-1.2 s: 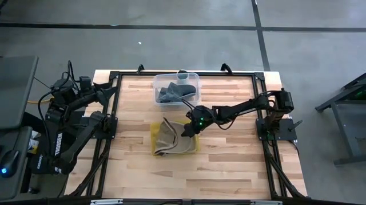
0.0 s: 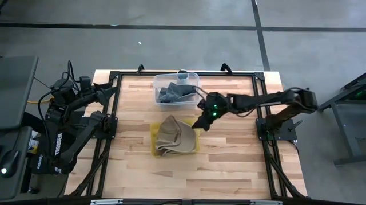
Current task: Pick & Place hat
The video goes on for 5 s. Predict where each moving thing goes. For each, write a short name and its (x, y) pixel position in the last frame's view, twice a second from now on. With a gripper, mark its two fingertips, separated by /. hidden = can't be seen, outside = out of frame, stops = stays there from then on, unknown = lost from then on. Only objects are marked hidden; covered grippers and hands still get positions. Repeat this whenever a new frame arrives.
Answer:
robot's left gripper: (114, 84)/(118, 87) (113, 84)/(118, 87) (116, 86)/(117, 87) (119, 93)/(119, 93) (124, 92)/(124, 92) (132, 92)/(132, 92) (140, 98)/(140, 98) (144, 100)/(144, 100) (142, 94)/(142, 94) (143, 98)/(143, 98) (143, 97)/(143, 97)
robot's right gripper: (191, 128)/(193, 126) (211, 112)/(212, 109) (231, 102)/(231, 102) (245, 97)/(245, 97) (239, 102)/(239, 102) (231, 105)/(231, 105) stops

